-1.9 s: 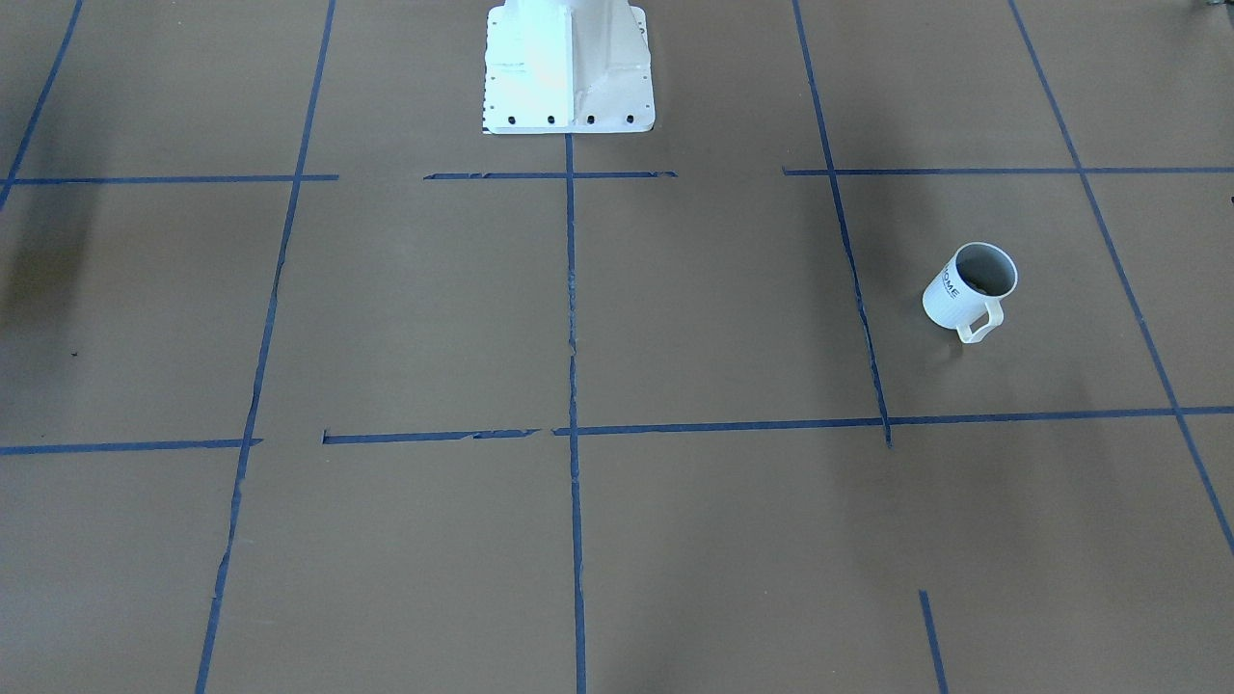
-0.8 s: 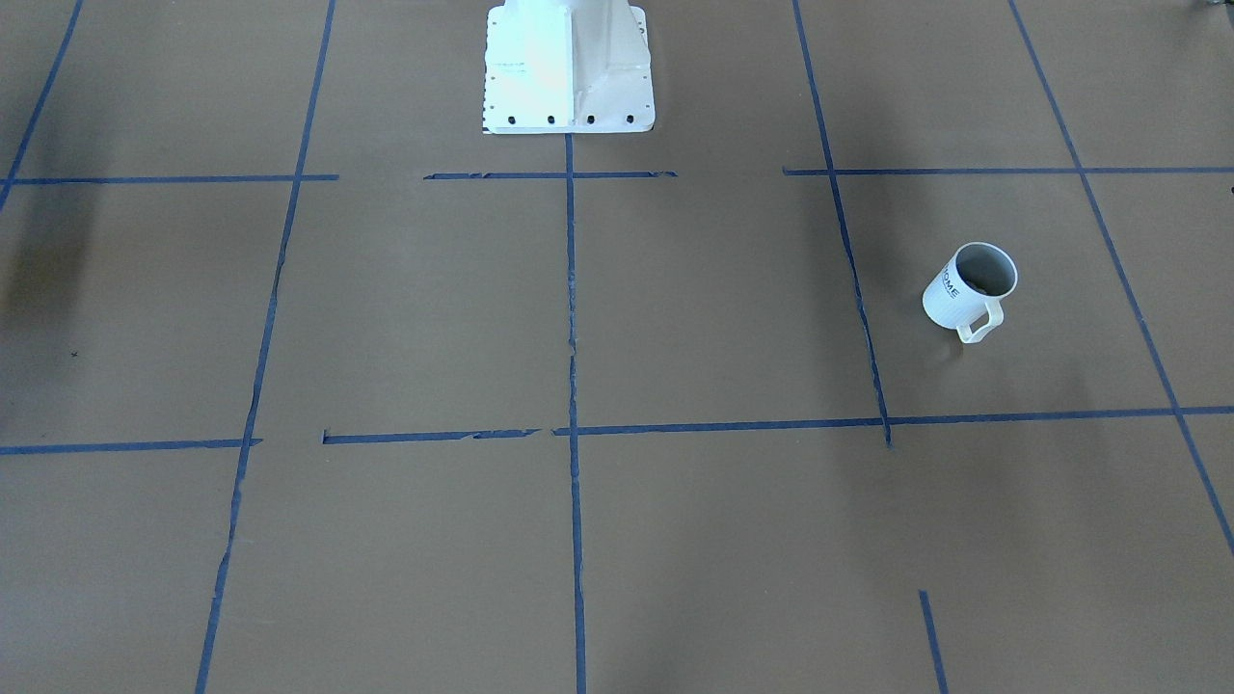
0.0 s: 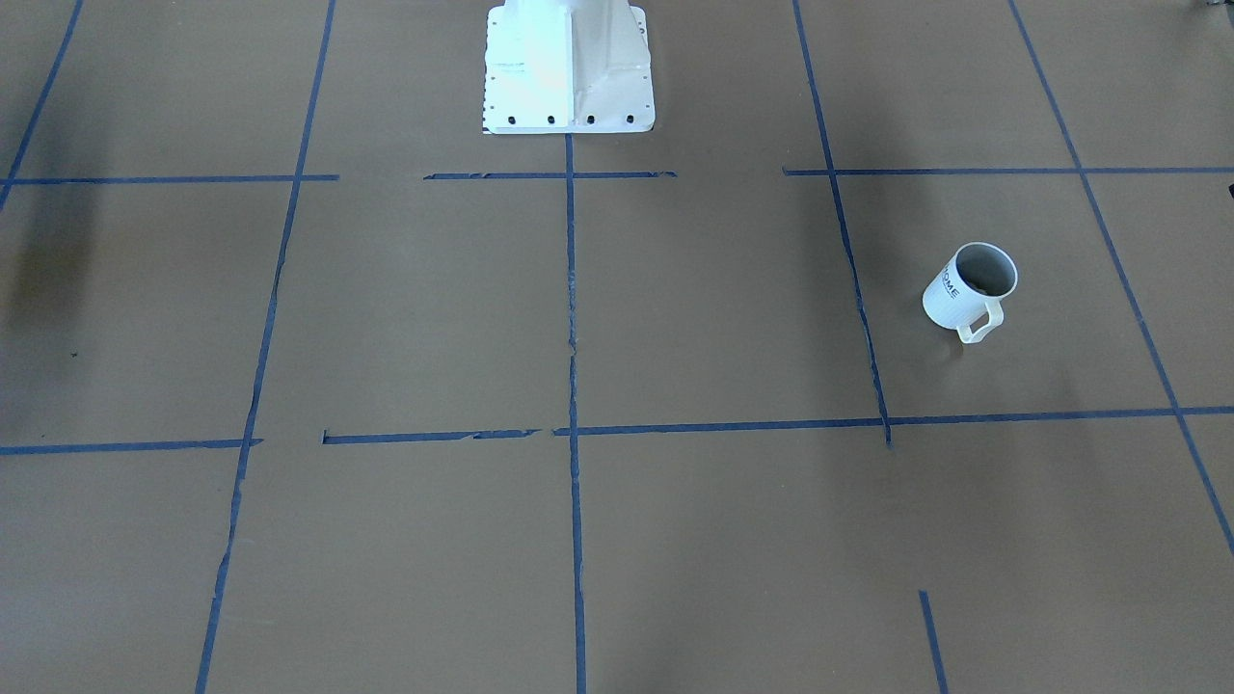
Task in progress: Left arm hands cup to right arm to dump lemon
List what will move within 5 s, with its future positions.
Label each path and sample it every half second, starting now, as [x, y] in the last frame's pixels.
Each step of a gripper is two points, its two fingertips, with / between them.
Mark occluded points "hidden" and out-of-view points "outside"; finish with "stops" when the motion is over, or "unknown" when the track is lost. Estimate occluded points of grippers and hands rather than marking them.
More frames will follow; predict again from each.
white mug: [968, 291] [968, 291] [968, 291] [968, 291] [968, 291] [968, 291] [968, 291] [966, 291] [938, 291] [835, 310] [744, 302]
robot's left gripper: outside outside/[1232, 194] outside/[1218, 201] [1208, 230]/[1144, 230] [1093, 248]/[1031, 253] [1034, 257]/[974, 265] [1034, 270]/[979, 276] [1005, 277]/[988, 279] [961, 279]/[959, 279] [875, 294]/[872, 295] [779, 280]/[776, 281]
robot's right gripper: outside outside outside outside outside outside outside outside [30, 272]/outside [163, 302]/[88, 325] [309, 269]/[236, 305]

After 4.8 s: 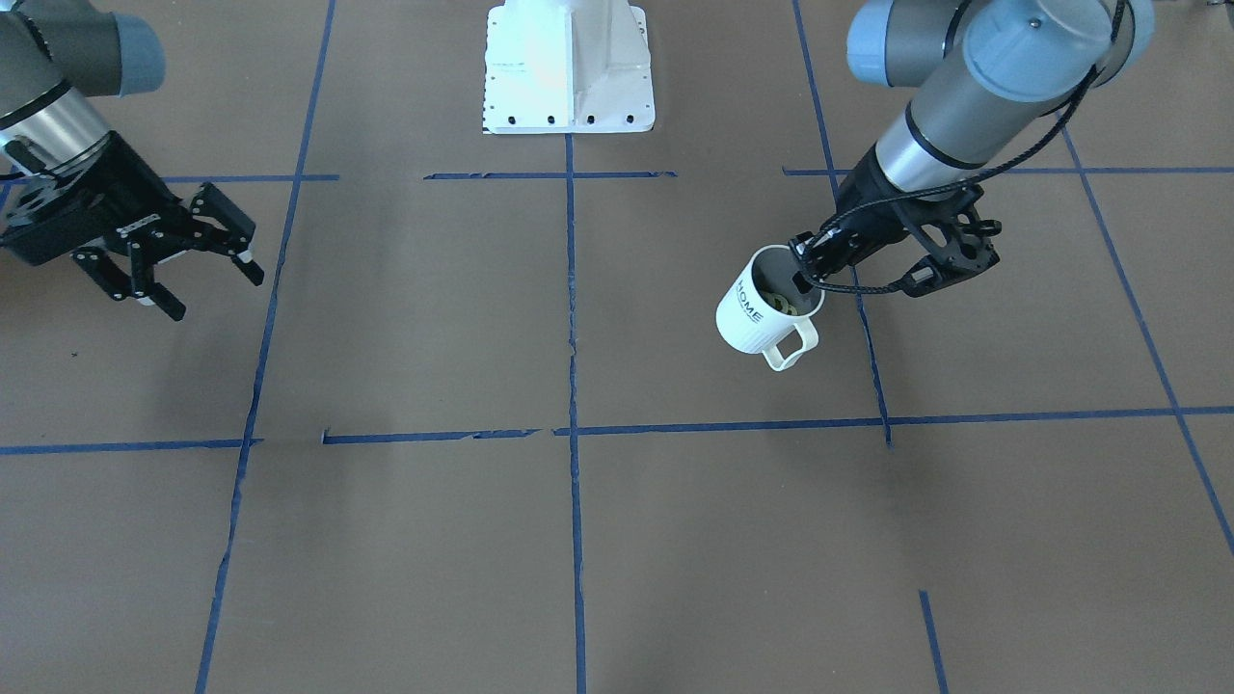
white mug: [765, 305] [698, 298] [647, 276] [599, 252] [556, 230] [549, 219] [541, 208] [534, 199] [534, 199] [534, 200] [479, 202]
yellow lemon piece: [775, 301] [707, 296] [654, 273] [602, 248] [556, 224] [549, 213] [542, 201] stops
robot's left gripper: [802, 284]/[799, 285] [734, 274]/[731, 275] [667, 265]/[664, 267] [625, 230]/[622, 233] [579, 196]/[576, 199] [572, 186]/[569, 188] [563, 172]/[560, 174] [557, 167]/[554, 169] [556, 161]/[551, 165] [575, 138]/[533, 165] [615, 139]/[554, 180]
robot's right gripper: [262, 282]/[189, 315] [399, 256]/[326, 291] [526, 204]/[458, 237] [560, 206]/[489, 230] [573, 204]/[500, 224] [571, 208]/[499, 226] [571, 212]/[500, 230] [571, 213]/[500, 230] [566, 221]/[504, 236] [567, 220]/[505, 235] [532, 224]/[468, 236]

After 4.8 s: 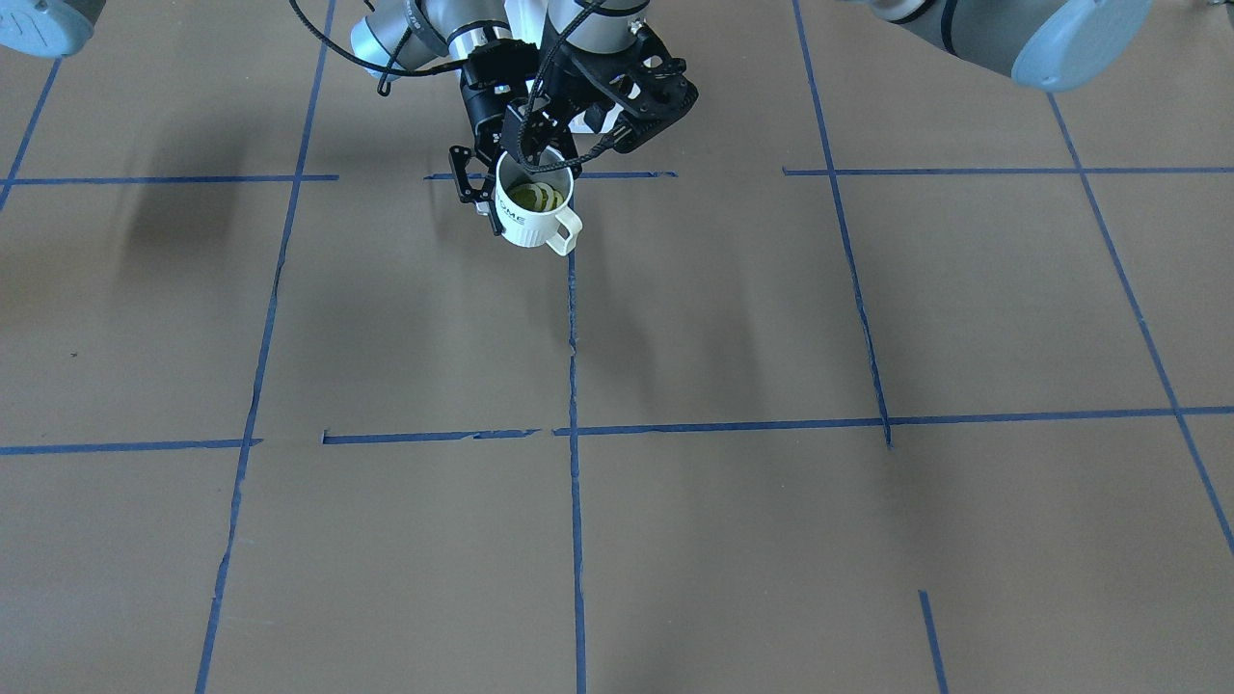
white mug: [534, 200] [358, 205] [181, 210] hidden hidden hidden hidden hidden hidden hidden hidden
robot's left gripper: [601, 132]/[538, 172] [639, 151]/[578, 192] [662, 170]/[604, 212] [671, 176]/[613, 218] [672, 179]/[614, 219] [673, 181]/[615, 221] [675, 183]/[617, 223] [675, 179]/[617, 219] [674, 178]/[615, 218] [681, 184]/[622, 224] [684, 186]/[625, 226]
robot's right gripper: [551, 222]/[489, 235] [458, 225]/[392, 242] [266, 249]/[194, 261] [88, 250]/[17, 263] outside outside outside outside outside outside outside

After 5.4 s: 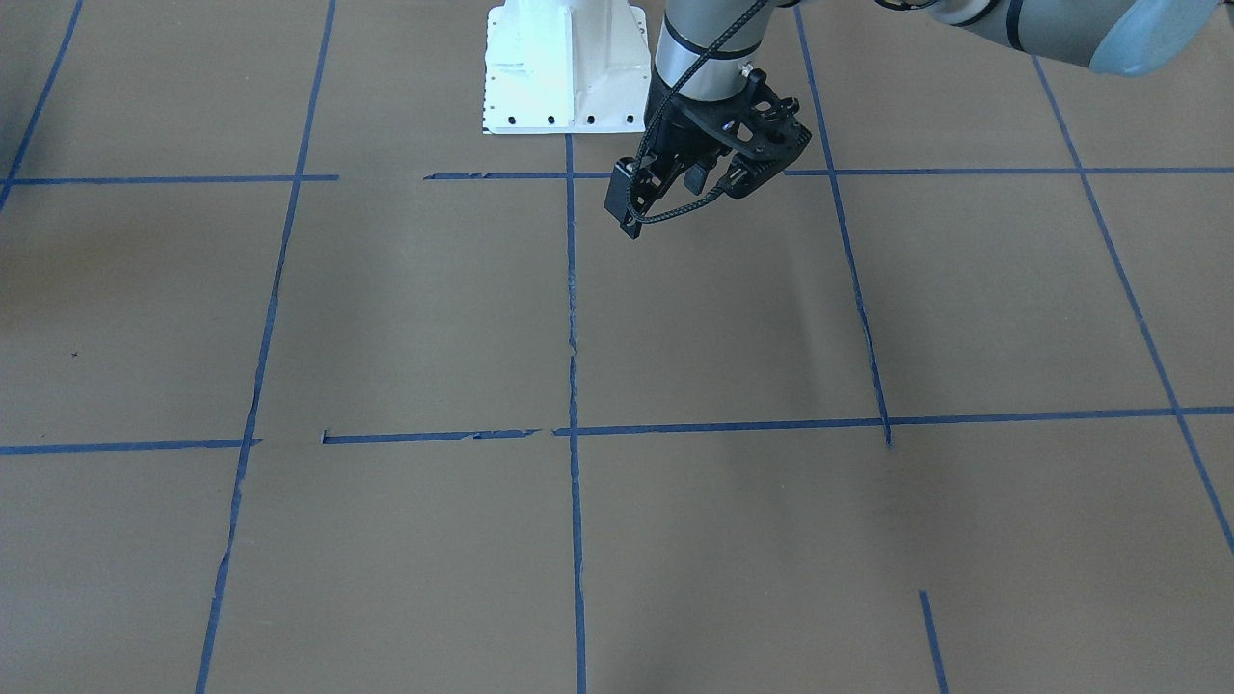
white mug: hidden hidden hidden hidden [56, 303] [288, 288] [410, 269] [479, 251] [548, 232] stops
robot's left gripper: [687, 190]/[629, 230] [688, 191]/[630, 231] [687, 187]/[628, 226] [685, 183]/[625, 222] [681, 183]/[621, 220] [676, 179]/[615, 214] [665, 170]/[601, 202] [631, 181]/[566, 217] [627, 192]/[568, 228] [615, 178]/[558, 211] [607, 175]/[556, 204]
robot's right gripper: outside outside outside outside [59, 301]/[60, 322] [369, 307]/[316, 325] [530, 268]/[469, 286] [580, 258]/[517, 269] [579, 250]/[515, 257] stops

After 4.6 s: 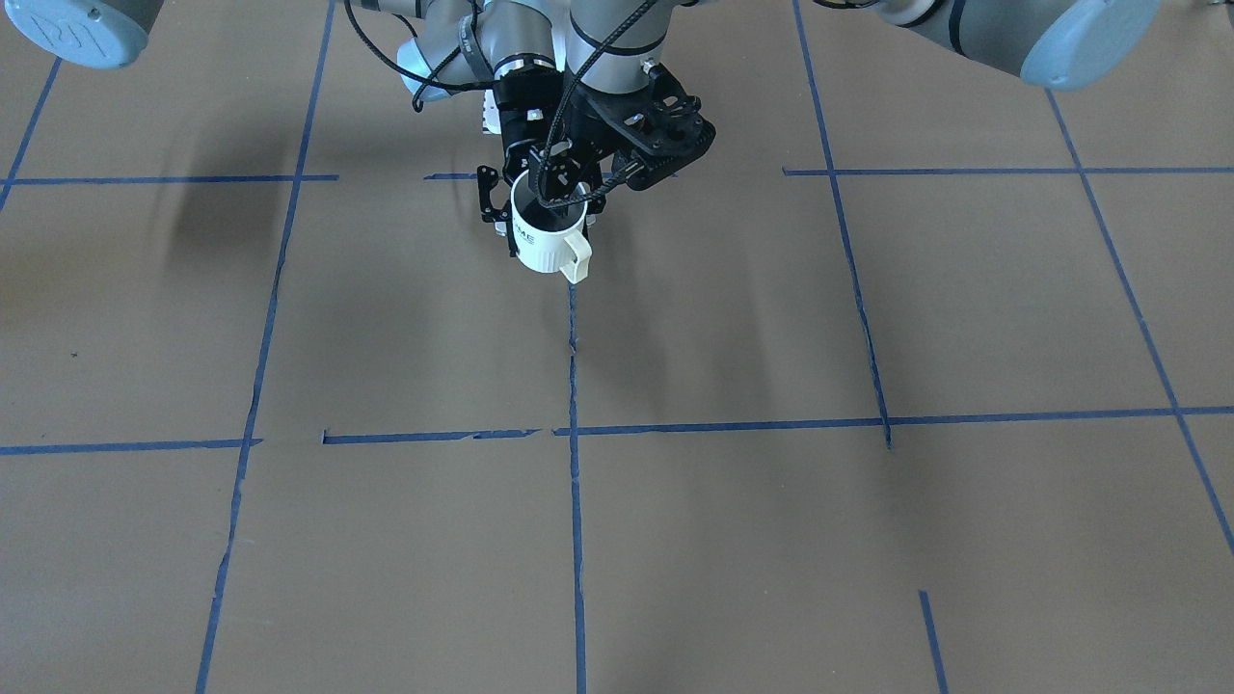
white mug: [551, 226] [552, 225] [553, 224] [553, 224] [553, 224] [591, 218] [658, 208] [748, 216] [852, 235] [945, 252] [976, 263]
robot's left gripper: [614, 177]/[557, 210] [606, 175]/[555, 203] [592, 181]/[563, 197] [579, 188]/[577, 189] [578, 187]/[576, 188] [577, 165]/[574, 166] [652, 163]/[650, 164] [810, 191]/[808, 192] [953, 224]/[950, 225] [1018, 236]/[1015, 236] [1034, 238]/[1031, 238]
robot's right gripper: [581, 249]/[517, 255] [584, 247]/[519, 254] [585, 247]/[520, 253] [586, 246]/[519, 253] [586, 242]/[514, 249] [579, 253]/[512, 259] [585, 263]/[516, 277] [547, 293]/[474, 314] [465, 322]/[388, 344] [376, 295]/[286, 312] [351, 280]/[261, 298]

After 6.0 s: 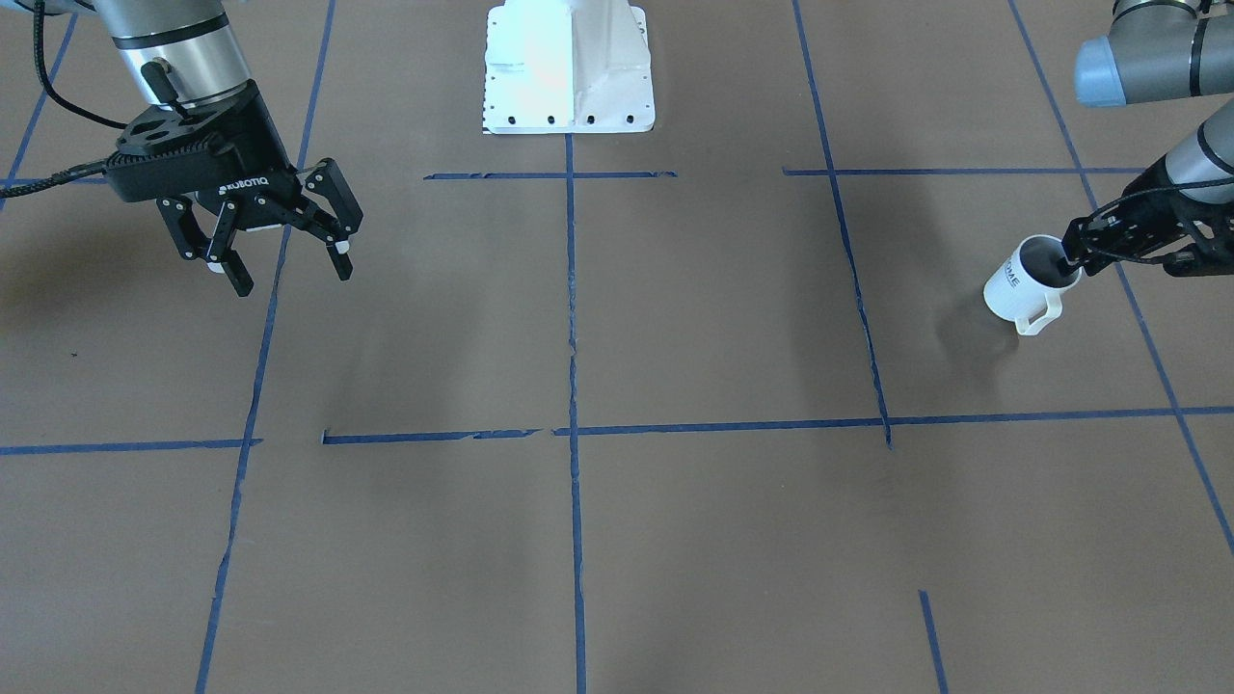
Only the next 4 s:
robot's left gripper: [1082, 268]/[1063, 269] [1147, 257]/[1085, 258] outside/[1194, 245] outside outside outside outside outside outside
robot's right gripper: [345, 275]/[254, 291] [286, 262]/[191, 272] [65, 240]/outside outside outside outside stops

